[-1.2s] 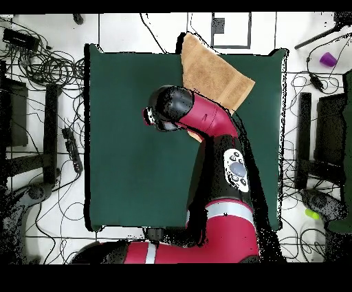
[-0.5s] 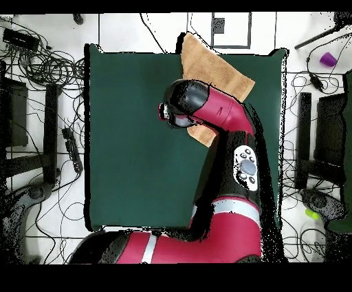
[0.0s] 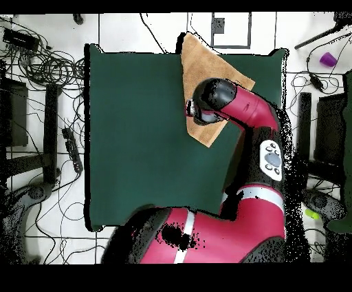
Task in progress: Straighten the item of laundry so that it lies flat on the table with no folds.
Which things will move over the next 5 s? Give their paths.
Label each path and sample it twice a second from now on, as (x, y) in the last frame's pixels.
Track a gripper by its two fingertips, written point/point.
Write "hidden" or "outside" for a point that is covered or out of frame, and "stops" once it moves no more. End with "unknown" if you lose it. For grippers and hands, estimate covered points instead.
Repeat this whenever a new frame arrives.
tan towel: (211, 90) (211, 90) (211, 90) (211, 90) (211, 90) (211, 91) (212, 95) (212, 102) (213, 107) stops
gripper: (196, 114)/(196, 114) (211, 123)/(211, 123) (211, 122)/(211, 122) (211, 122)/(211, 122) (212, 123)/(212, 123) (212, 125)/(212, 125) (211, 131)/(211, 131) (210, 144)/(210, 144) (210, 156)/(210, 156) (208, 172)/(208, 172) (209, 175)/(209, 175)

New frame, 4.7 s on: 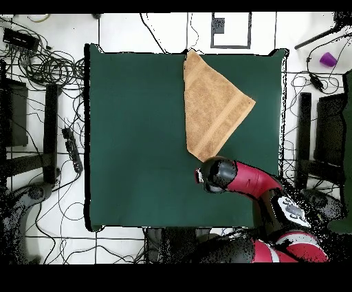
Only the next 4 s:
gripper: (206, 177)/(206, 177) (213, 168)/(213, 168) (220, 149)/(220, 149) (219, 147)/(219, 147) (219, 146)/(219, 146) (223, 140)/(223, 140) (228, 118)/(228, 118) (219, 111)/(219, 111) (217, 108)/(217, 108)

